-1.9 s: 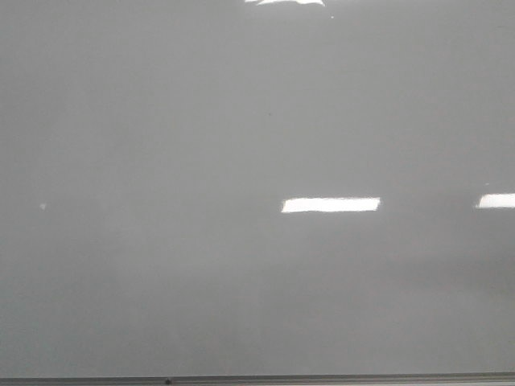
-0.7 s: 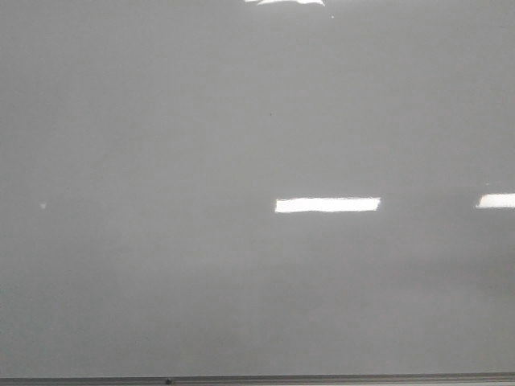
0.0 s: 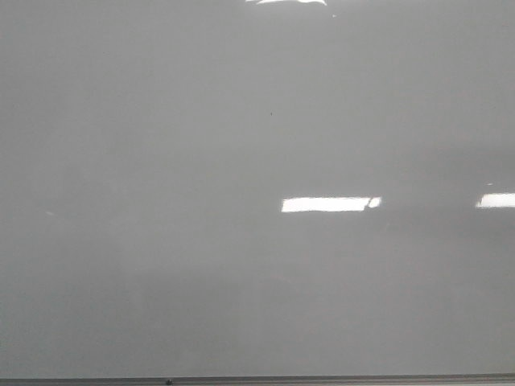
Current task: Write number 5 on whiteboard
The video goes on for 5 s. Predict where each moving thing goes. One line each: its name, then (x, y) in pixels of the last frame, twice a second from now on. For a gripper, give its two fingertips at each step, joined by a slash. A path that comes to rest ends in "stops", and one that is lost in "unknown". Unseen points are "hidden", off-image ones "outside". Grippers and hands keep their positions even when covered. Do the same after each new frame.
whiteboard marker with taped grip: hidden hidden hidden hidden hidden hidden hidden (52, 100) (161, 135) (191, 135) (195, 131)
left gripper: outside outside outside outside outside outside outside outside (131, 182)/(148, 169) (160, 182)/(178, 169) (168, 176)/(187, 162)

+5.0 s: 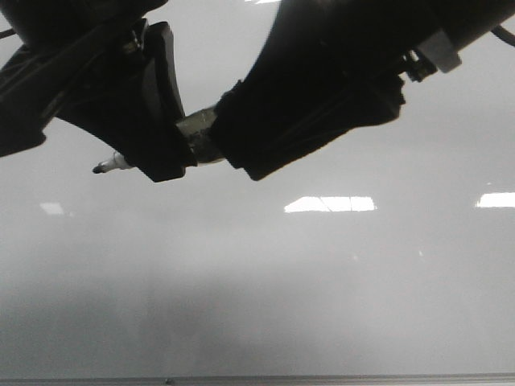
whiteboard marker with taped grip: (195, 131) (194, 134) (202, 133) (339, 99) hidden hidden hidden (339, 53) (347, 65) (335, 98) (302, 139)
left gripper: (168, 176)/(187, 162) (165, 180)/(183, 167) (173, 177)/(190, 164) (184, 179)/(193, 108) (188, 167)/(198, 102) (189, 150)/(202, 112) (190, 136)/(206, 121) stops
right gripper: (245, 166)/(220, 143) (247, 151)/(222, 128) (258, 147)/(232, 123) (386, 110)/(365, 90) outside outside outside (365, 66)/(353, 47) (375, 81)/(365, 61) (362, 123)/(351, 93) (325, 178)/(310, 131)

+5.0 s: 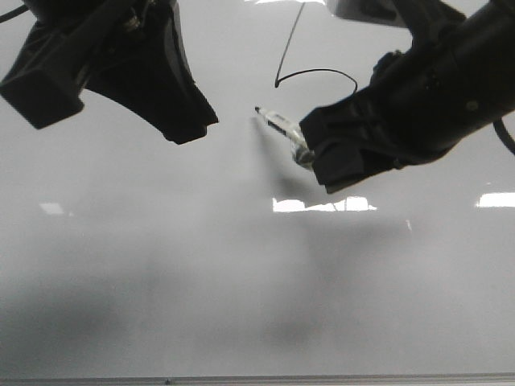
whiteboard marker with taped grip: (300, 141) (337, 19) (328, 52) (366, 49) (404, 45) (417, 40) (321, 29) (245, 20) (238, 30) (208, 36) hidden
left gripper: (190, 136)/(206, 121) (190, 136)/(206, 121) (190, 136)/(206, 121) (189, 125)/(205, 109) (188, 114)/(205, 97) (188, 98)/(205, 80) (192, 60)/(211, 43) (196, 31)/(215, 16) (202, 42)/(224, 23) (174, 47)/(199, 22) outside
right gripper: (323, 180)/(308, 133) (354, 60)/(348, 43) (345, 90)/(339, 70) (395, 90)/(384, 68) (446, 90)/(431, 65) (473, 90)/(453, 62) (393, 90)/(368, 59) (330, 90)/(301, 56) (340, 93)/(311, 61) (372, 75)/(346, 47) outside

